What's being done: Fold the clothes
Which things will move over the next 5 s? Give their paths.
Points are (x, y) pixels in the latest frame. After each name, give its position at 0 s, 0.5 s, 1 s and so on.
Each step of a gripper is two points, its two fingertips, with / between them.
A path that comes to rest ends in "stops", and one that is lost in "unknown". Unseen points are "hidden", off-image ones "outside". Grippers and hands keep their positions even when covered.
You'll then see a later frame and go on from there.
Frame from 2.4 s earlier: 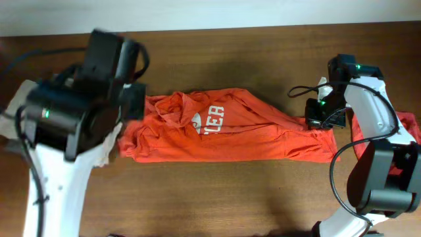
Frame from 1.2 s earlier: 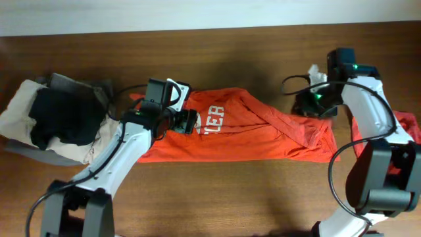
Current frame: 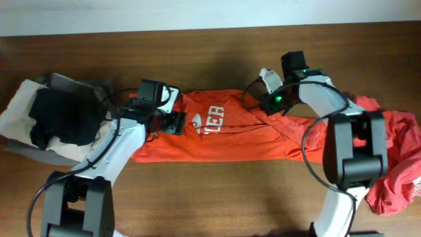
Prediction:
robot's left gripper: (160, 117)/(182, 122) (150, 115)/(172, 118) (153, 115)/(175, 118) (158, 114)/(179, 117) (172, 121)/(172, 121) (141, 100)/(141, 100) (134, 112)/(139, 112) (147, 106)/(165, 108) (170, 116)/(171, 116) (168, 135)/(168, 135) (155, 138)/(166, 139)
robot's right gripper: (262, 107)/(262, 107) (263, 113)/(264, 113) (252, 127)/(260, 123) (241, 110)/(255, 103) (239, 114)/(247, 109) (241, 118)/(242, 117) (239, 139)/(241, 138) (232, 138)/(241, 130) (230, 138)/(240, 130) stops

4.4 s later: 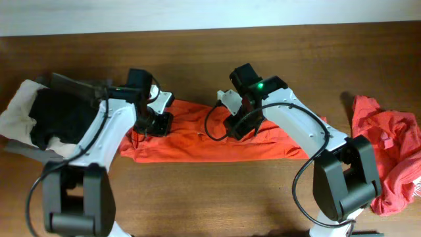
robot's left gripper: (169, 132)/(169, 132) (157, 140)/(167, 140) (152, 119)/(165, 120) (163, 136)/(163, 136) (177, 144)/(177, 144) (172, 148)/(180, 149) (162, 132)/(168, 132) (174, 156)/(178, 157) (144, 125)/(159, 124) (150, 128)/(150, 128) (135, 108)/(135, 108)

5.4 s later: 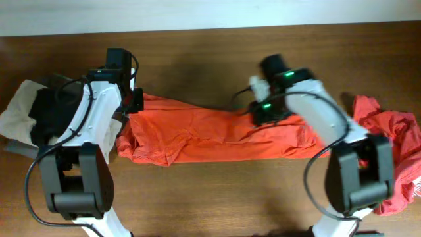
robot's left gripper: (126, 109)/(133, 108) (133, 110)/(144, 109) (152, 128)/(160, 127) stops
robot's right gripper: (258, 122)/(273, 118) (311, 119)/(330, 128) (299, 126)/(312, 135) (298, 126)/(306, 131) (305, 128)/(306, 129) (303, 135)/(303, 135) (304, 132)/(304, 132) (312, 153)/(313, 154) (303, 142)/(317, 148) (304, 149)/(321, 158) (302, 141)/(313, 147)

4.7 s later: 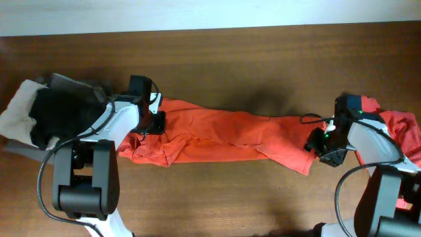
orange t-shirt: (218, 136) (218, 136) (218, 135) (219, 132) (220, 129) (220, 130) (220, 129) (221, 129) (232, 123) (224, 127) (222, 129)
robot's right gripper: (305, 149)/(320, 158) (303, 141)/(311, 145) (309, 139)/(309, 139) (311, 133)/(311, 133) (310, 124)/(311, 124) (306, 131)/(323, 140) (308, 151)/(309, 152) (321, 116)/(321, 116) (322, 74)/(322, 74) (323, 112)/(323, 112) (324, 114)/(352, 125)

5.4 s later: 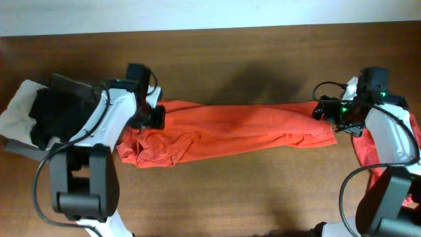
orange t-shirt: (221, 129) (221, 129) (220, 129) (232, 129) (233, 129) (233, 129) (233, 129) (235, 131) (229, 128) (224, 126) (223, 126)
robot's left gripper: (149, 125)/(164, 125) (159, 111)/(176, 113) (156, 98)/(176, 100) (155, 98)/(175, 100) (129, 110)/(151, 104) (140, 125)/(159, 123) (149, 123)/(165, 123) (164, 131)/(164, 131) (153, 123)/(153, 123) (139, 118)/(153, 116) (129, 128)/(148, 124)
robot's right gripper: (314, 114)/(340, 125) (318, 124)/(335, 135) (299, 125)/(307, 129) (322, 124)/(332, 131) (337, 112)/(360, 132) (339, 106)/(362, 127) stops

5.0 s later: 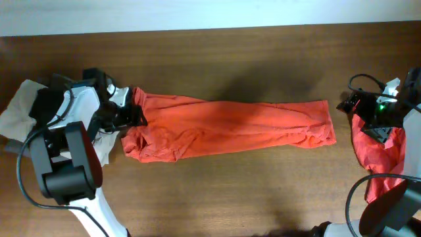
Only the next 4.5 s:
orange t-shirt: (223, 126) (224, 127) (220, 127) (224, 126) (236, 126) (248, 126) stops
robot's left gripper: (129, 128)/(148, 124) (151, 129)/(158, 127) (151, 130)/(152, 130) (164, 114)/(165, 114) (208, 111)/(210, 112) (231, 121)/(250, 125) (225, 107)/(256, 119) (209, 110)/(209, 110) (241, 138)/(241, 138) (219, 119)/(219, 119)
robot's right gripper: (338, 107)/(361, 128) (338, 107)/(361, 128) (338, 107)/(361, 128) (338, 107)/(361, 128) (337, 108)/(360, 129) (336, 108)/(359, 128) (334, 107)/(357, 127) (330, 107)/(353, 126) stops

